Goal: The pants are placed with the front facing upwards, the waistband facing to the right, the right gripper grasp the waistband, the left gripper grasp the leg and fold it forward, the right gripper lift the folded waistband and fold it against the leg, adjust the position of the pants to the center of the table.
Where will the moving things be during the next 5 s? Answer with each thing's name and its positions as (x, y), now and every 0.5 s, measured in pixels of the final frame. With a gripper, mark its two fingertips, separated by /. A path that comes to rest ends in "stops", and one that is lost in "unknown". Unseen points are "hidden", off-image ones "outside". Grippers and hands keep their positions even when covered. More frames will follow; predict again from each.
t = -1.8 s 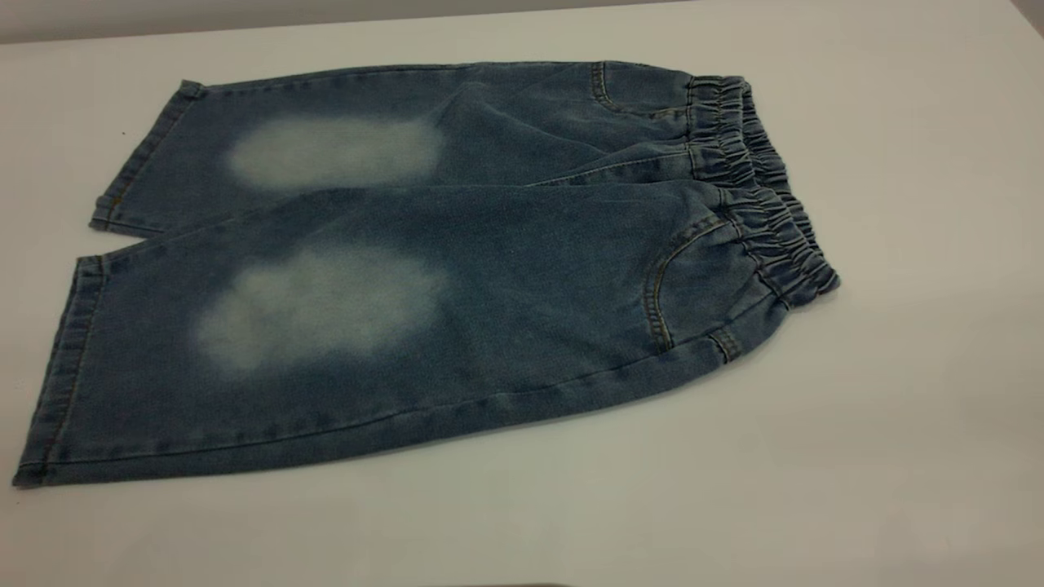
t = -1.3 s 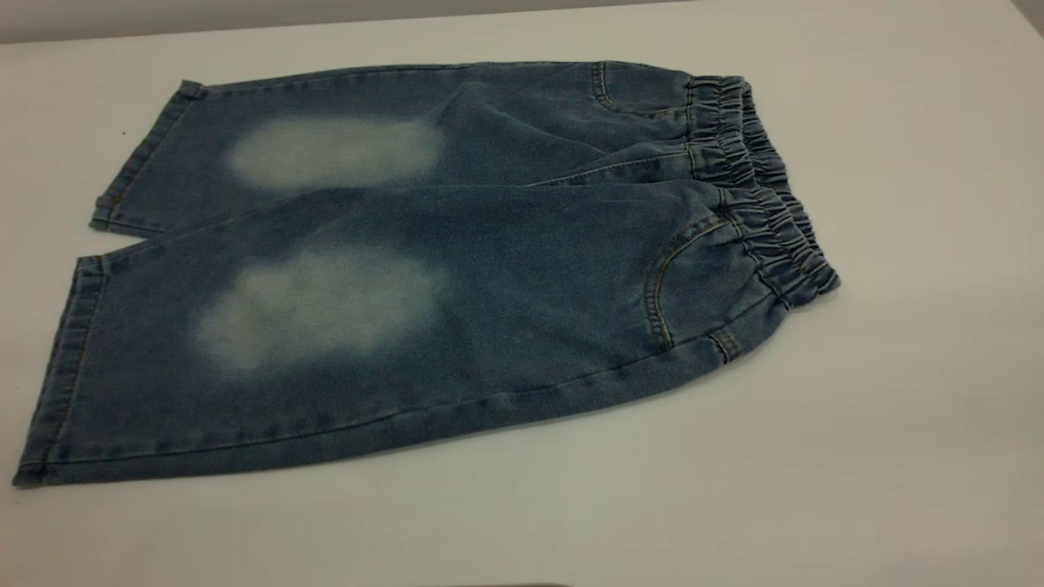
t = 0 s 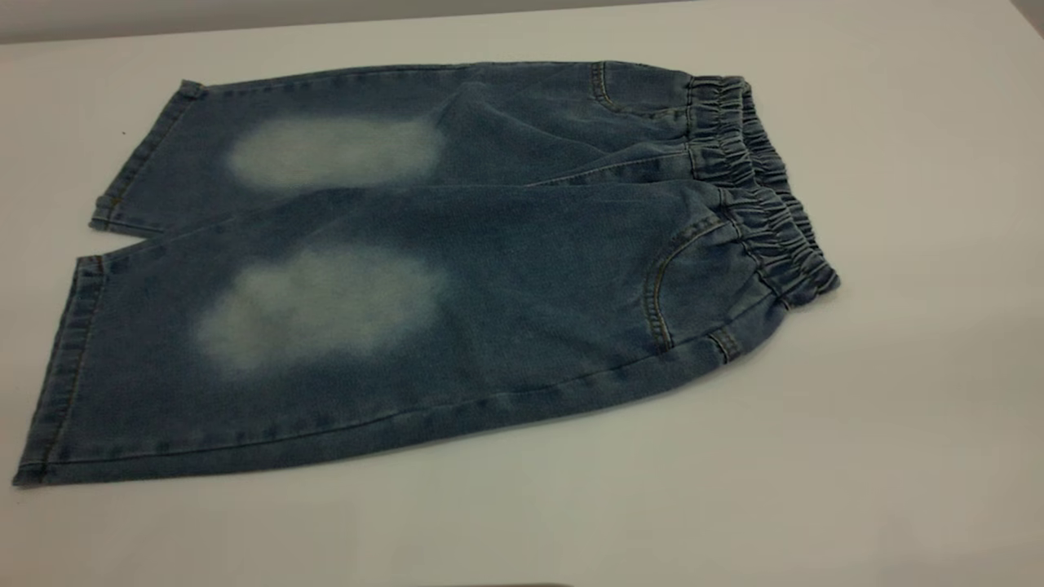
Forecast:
robot's right gripper: outside outside (884, 132)/(949, 180) (793, 233)/(850, 282) (763, 259)/(816, 306) (770, 256)/(824, 297) (754, 262)/(807, 302) (760, 224)/(798, 259) (773, 227)/(809, 266) (779, 263)/(818, 299) (793, 282)/(835, 312)

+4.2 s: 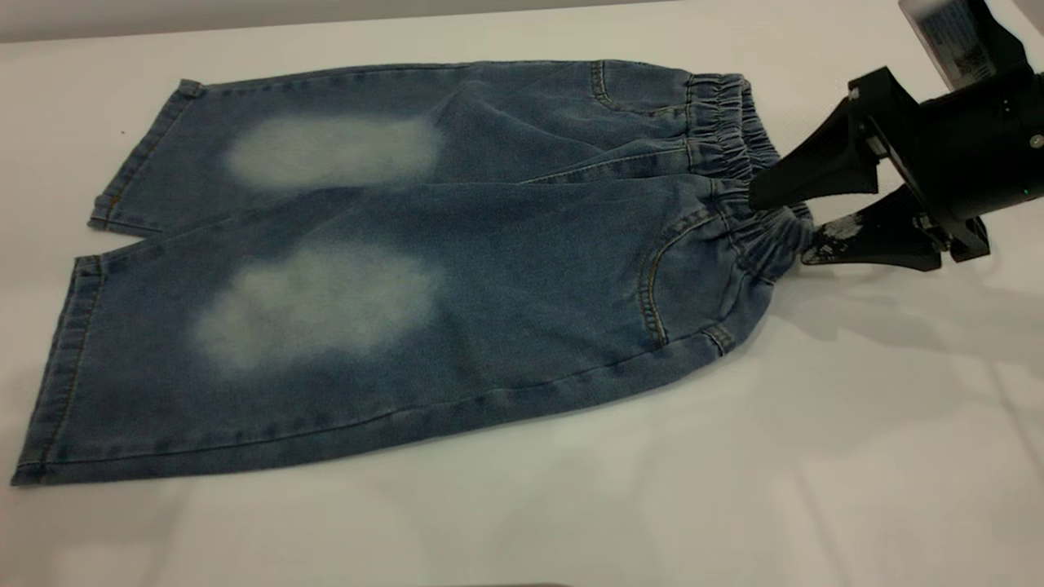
robot's left gripper: outside outside outside outside outside outside outside outside (22, 424)/(68, 472) (44, 440)/(77, 476) (53, 454)/(56, 457)
robot's right gripper: (759, 214)/(791, 251) (794, 274)/(836, 307) (779, 284)/(817, 314) (760, 250)/(792, 277) (751, 249)/(780, 281) (769, 268)/(782, 281) (765, 262)/(767, 264) (760, 255)/(762, 258) (760, 255)/(762, 258) (759, 254)/(762, 257) (752, 263)/(754, 266)

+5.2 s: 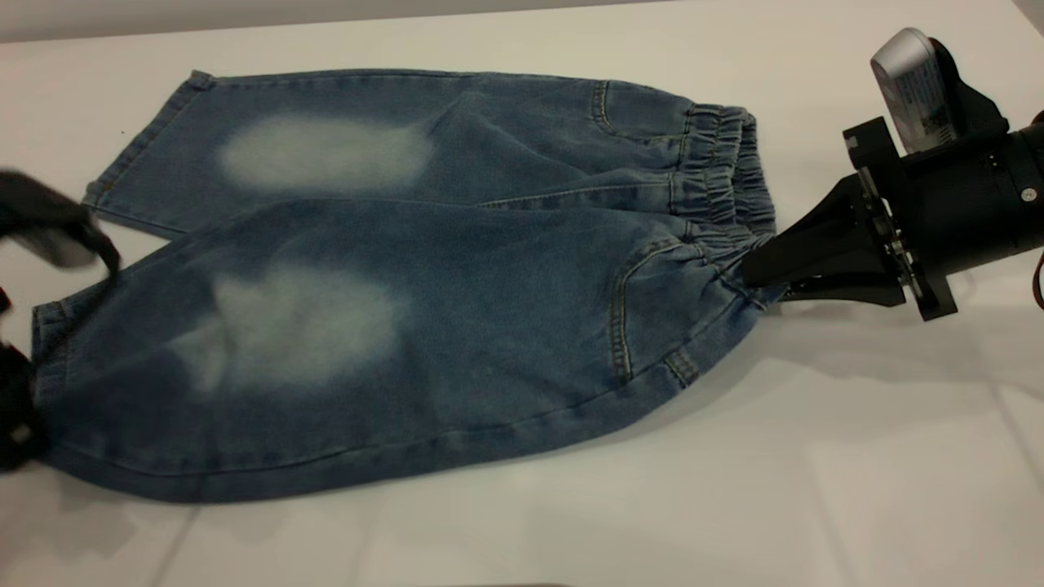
blue denim pants: (396, 274) (414, 286) (452, 218) (469, 198) (485, 184) (489, 177) stops
robot's left gripper: (16, 451)/(19, 453) outside outside (71, 78)/(76, 80) (179, 50)/(183, 51) (201, 81)/(212, 84) (191, 57)/(234, 57) (188, 64)/(237, 54) (169, 29)/(227, 26) (186, 34)/(244, 33) (186, 61)/(245, 63)
robot's right gripper: (750, 286)/(752, 289) (787, 290)/(788, 294) (797, 202)/(799, 208) (820, 198)/(822, 205) (806, 136)/(808, 142) (798, 123)/(800, 131) (822, 125)/(826, 147) (788, 45)/(803, 116) (763, 144)/(802, 207) (809, 219)/(865, 264) (774, 200)/(819, 251)

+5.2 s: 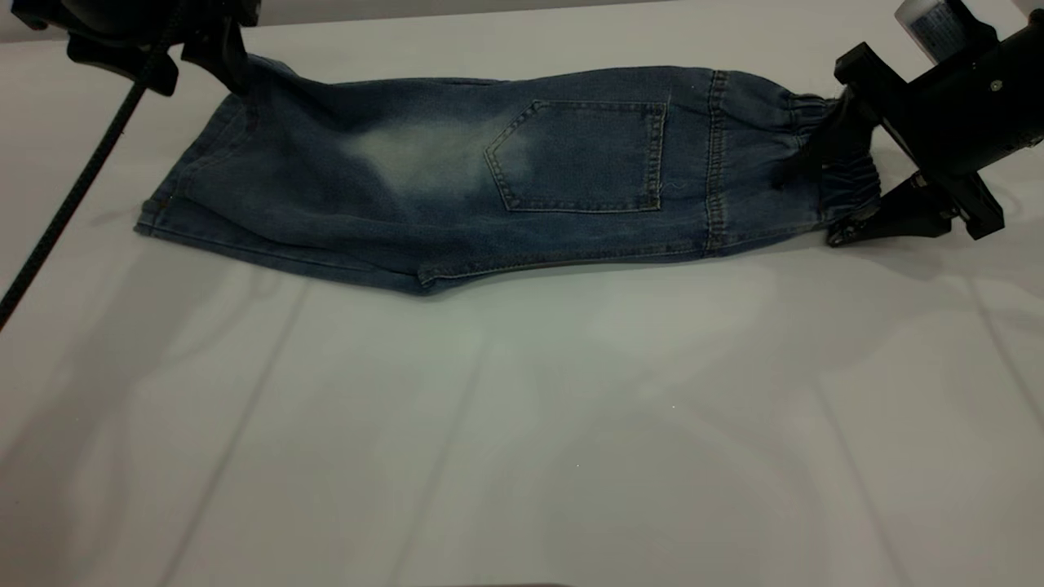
blue denim pants: (494, 173) (493, 160) (522, 162) (552, 164) (540, 162) (533, 176) (531, 194) (519, 204) (504, 208) (493, 204) (489, 202)
robot's left gripper: (183, 74)/(242, 76) (327, 139)/(380, 151) (502, 212)/(552, 230) (552, 206)/(603, 227) (387, 195)/(436, 213) (430, 221)/(477, 243) outside outside outside outside outside
robot's right gripper: (783, 202)/(820, 241) (811, 146)/(817, 151) outside outside outside outside outside (501, 44)/(510, 46) (363, 87)/(429, 92) (263, 94)/(345, 84) (363, 149)/(436, 148)

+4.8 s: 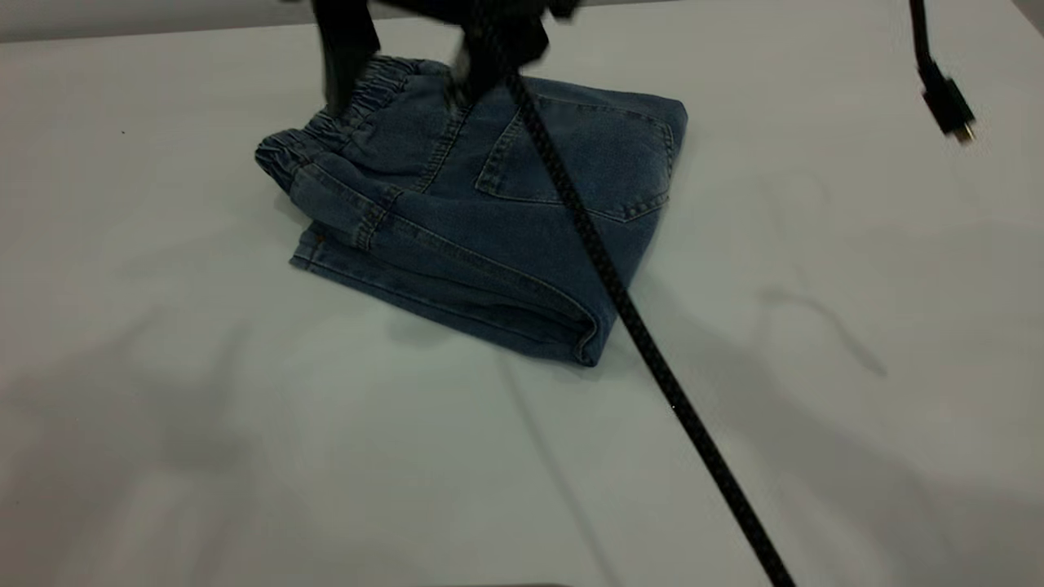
blue denim pants: (489, 202) (489, 202) (486, 204) (483, 209) (480, 218) (498, 197) (507, 189) stops
robot's right gripper: (344, 111)/(427, 112) (331, 135)/(400, 144) (442, 199)/(496, 216) (409, 281)/(467, 278) (450, 289)/(499, 261) (493, 267)/(528, 226) (483, 164)/(524, 125) outside outside outside outside

